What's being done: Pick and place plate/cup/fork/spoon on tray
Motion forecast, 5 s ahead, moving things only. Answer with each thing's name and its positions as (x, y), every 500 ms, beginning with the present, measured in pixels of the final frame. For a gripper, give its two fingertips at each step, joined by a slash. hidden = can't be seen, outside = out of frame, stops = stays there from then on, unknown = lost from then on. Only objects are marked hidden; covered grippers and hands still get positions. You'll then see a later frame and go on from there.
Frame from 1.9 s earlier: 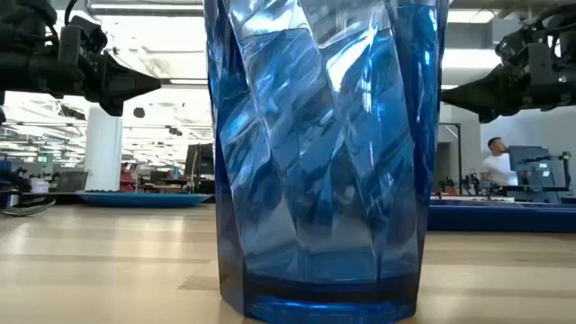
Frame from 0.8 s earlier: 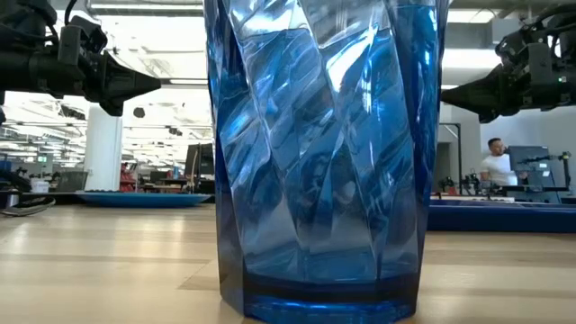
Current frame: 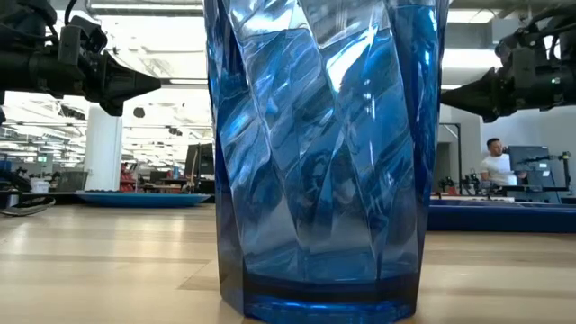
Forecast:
robot's right gripper: (439, 100)/(439, 102) (438, 100)/(438, 101) (439, 85)/(439, 88) (435, 66)/(435, 66) (380, 107)/(381, 108) (331, 153)/(336, 155) (301, 178)/(322, 179) (319, 197)/(334, 194) (320, 198)/(329, 197) (314, 201)/(335, 198) (322, 201)/(326, 200)

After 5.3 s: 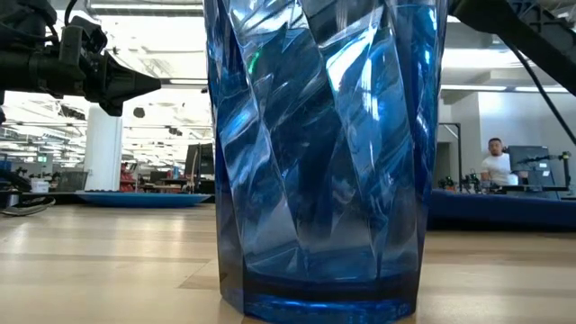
dark blue tray: (472, 208) (445, 173) (433, 162) (421, 152) (394, 143) (343, 137) (331, 141) (345, 152) (359, 163) (361, 177) (354, 193)
round blue plate: (142, 199) (142, 199) (142, 199) (142, 199) (142, 199) (141, 199) (138, 198) (135, 197) (131, 197) stops
robot's right gripper: (320, 190)/(326, 189) (321, 151)/(325, 150) (316, 129)/(320, 128) (309, 116)/(313, 115) (309, 108)/(312, 107) (319, 92)/(319, 92) (339, 114)/(337, 113) (339, 105)/(338, 104) (387, 131)/(385, 130) (373, 154)/(371, 153) (372, 171)/(370, 169)

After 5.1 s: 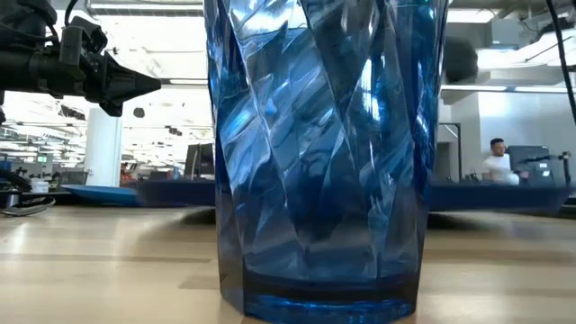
blue faceted cup: (324, 153) (324, 153) (307, 154) (296, 155) stops
dark blue tray: (353, 196) (342, 205) (348, 212) (351, 217) (351, 217) (351, 217) (331, 216) (326, 218) (338, 219) (351, 219) (351, 219)
robot's left gripper: (160, 87)/(160, 87) (160, 88)/(160, 88) (160, 88)/(160, 88) (160, 88)/(160, 88) (160, 88)/(160, 88) (160, 88)/(160, 88) (160, 88)/(160, 88) (160, 88)/(160, 88) (160, 88)/(160, 88) (162, 96)/(162, 96) (163, 103)/(163, 103)
robot's right gripper: (367, 187)/(364, 186) (376, 198)/(372, 197) (376, 198)/(373, 197) (385, 183)/(376, 181) (370, 156)/(370, 156) (350, 184)/(350, 184) (343, 217)/(343, 217) (348, 227)/(348, 227) (350, 184)/(349, 184) (483, 168)/(483, 168) (523, 194)/(522, 194)

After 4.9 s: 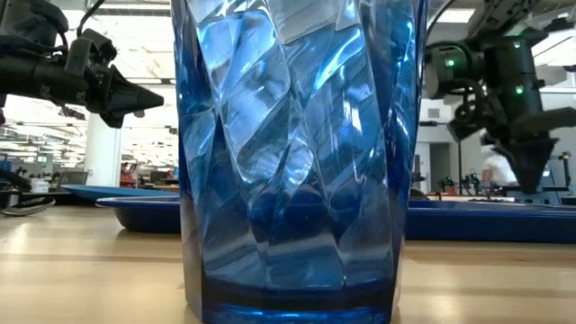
dark blue tray: (351, 219) (348, 219) (337, 218) (331, 218) stops
robot's left gripper: (163, 103)/(163, 103) (163, 103)/(163, 103) (163, 103)/(163, 103) (162, 102)/(162, 102) (161, 107)/(161, 107) (163, 126)/(163, 126) (164, 132)/(164, 132) (154, 152)/(156, 153) (142, 183)/(142, 189) (132, 200)/(131, 210) (132, 201)/(132, 202)
robot's right gripper: (525, 193)/(525, 193) (521, 209)/(521, 208) (492, 206)/(492, 206) (486, 207)/(486, 206) (421, 165)/(421, 166) (340, 85)/(340, 85) (333, 97)/(333, 97) (341, 72)/(341, 73) (344, 66)/(344, 66) stops

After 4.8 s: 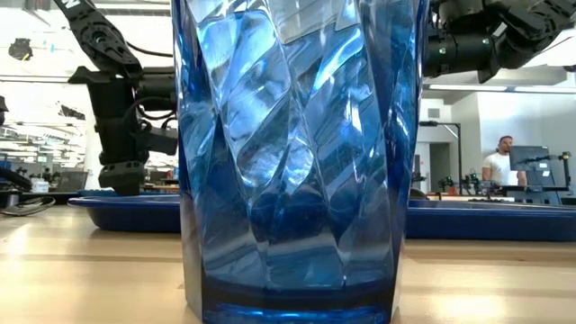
round blue plate: (140, 198) (144, 182) (179, 154) (239, 135) (292, 140) (292, 148) (292, 157) (292, 166) (295, 174) (313, 180) (322, 183)
robot's left gripper: (135, 200)/(134, 206) (144, 175)/(144, 176) (182, 115)/(182, 115) (232, 85)/(232, 85) (292, 97)/(292, 97) (297, 124)/(297, 124) (309, 149)/(309, 149) (300, 170)/(300, 170) (297, 183)/(297, 184) (304, 180)/(303, 183) (313, 176)/(313, 178)
robot's right gripper: (344, 65)/(344, 65) (344, 65)/(344, 66) (346, 72)/(346, 72) (383, 86)/(383, 86) (403, 80)/(403, 80) (402, 80)/(402, 80) (402, 80)/(402, 80) (402, 75)/(402, 75) stops

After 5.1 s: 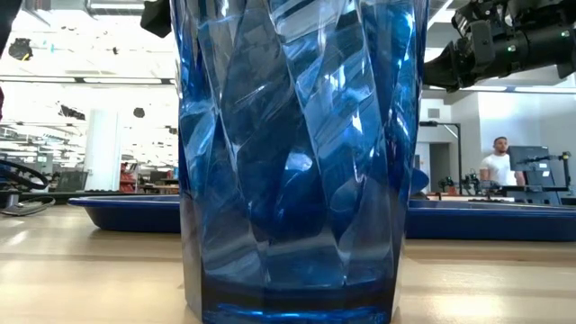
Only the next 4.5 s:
round blue plate: (324, 184) (316, 188) (308, 192) (301, 197) (301, 205) stops
robot's left gripper: (312, 177)/(312, 179) (305, 184)/(305, 186) (300, 199)/(299, 202) (296, 203)/(292, 207) (302, 154)/(300, 155) (274, 105)/(274, 104) (218, 67)/(218, 67) (197, 55)/(197, 55) (194, 51)/(194, 51) (193, 58)/(193, 58)
robot's right gripper: (402, 74)/(402, 74) (402, 74)/(402, 74) (402, 74)/(402, 74) (402, 74)/(402, 74) (402, 74)/(402, 74) (402, 69)/(402, 69) (389, 52)/(389, 52) (368, 2)/(365, 7) outside/(376, 17) outside

